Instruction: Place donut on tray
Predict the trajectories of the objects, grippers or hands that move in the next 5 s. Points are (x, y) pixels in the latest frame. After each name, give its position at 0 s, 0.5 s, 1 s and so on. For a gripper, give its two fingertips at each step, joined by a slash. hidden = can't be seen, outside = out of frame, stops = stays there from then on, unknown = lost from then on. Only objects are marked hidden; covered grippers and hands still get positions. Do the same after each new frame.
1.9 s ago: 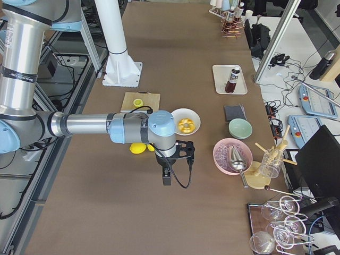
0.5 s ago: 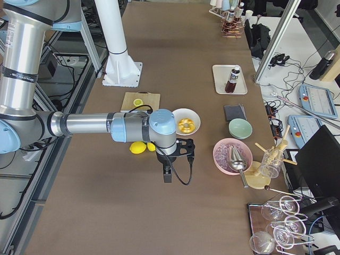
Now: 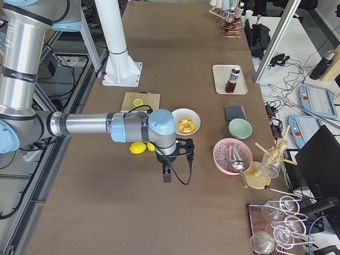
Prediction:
robot's right gripper: (169, 161)/(169, 180) (170, 159)/(170, 178) (168, 156)/(168, 174) (168, 151)/(169, 169) (173, 146)/(174, 161) (180, 134)/(179, 147) (183, 130)/(182, 141) (183, 129)/(183, 140) (183, 128)/(183, 136) (181, 131)/(181, 138) (181, 134)/(181, 140)

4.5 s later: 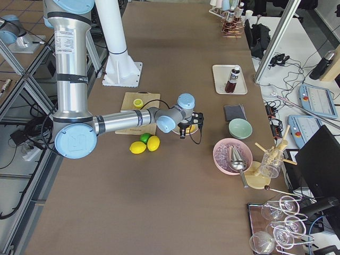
white plate: (185, 122) (185, 122) (185, 122) (186, 117) (188, 105) (190, 85) (189, 69) (187, 60) (184, 56) (181, 51) (182, 51)
yellow glazed donut: (186, 125) (187, 125) (187, 125) (188, 121) (190, 109) (192, 89) (191, 72) (188, 63) (186, 58) (183, 53) (183, 54)
robot's left gripper: outside outside outside outside outside outside/(189, 1) (193, 18)/(193, 20) (186, 35)/(187, 37) (183, 40)/(184, 42) stops
robot's right gripper: (181, 131)/(181, 138) (182, 133)/(181, 139) (183, 132)/(183, 137) (183, 133)/(183, 133) (185, 118)/(185, 118) (187, 98)/(187, 99) (186, 78)/(186, 78) (181, 68)/(181, 68) (178, 63)/(178, 64) (178, 60)/(178, 60) (178, 59)/(178, 59)

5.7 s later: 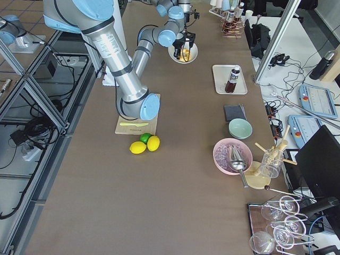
white plate: (183, 52) (194, 53) (204, 55) (217, 58) (229, 63) (231, 67) (231, 70) (230, 71) stops
yellow glazed donut: (184, 55) (195, 57) (205, 59) (218, 62) (231, 67) (233, 70) (233, 73) stops
robot's left gripper: (182, 43)/(182, 43) (186, 44)/(186, 44) (199, 45)/(199, 45) (214, 51)/(214, 52) (221, 58)/(222, 58) (222, 61)/(223, 61) (222, 64)/(222, 64) (221, 67)/(221, 67) (219, 67)/(221, 67) (217, 54)/(222, 57) (214, 20)/(215, 25)
robot's right gripper: (179, 57)/(178, 59) (185, 54)/(182, 64) (191, 62)/(186, 72) (197, 76)/(192, 87) (203, 92)/(198, 104) (208, 105)/(204, 117) (208, 111)/(202, 123) (203, 121)/(199, 135) (202, 124)/(197, 138) (204, 125)/(199, 139) (206, 130)/(202, 145)

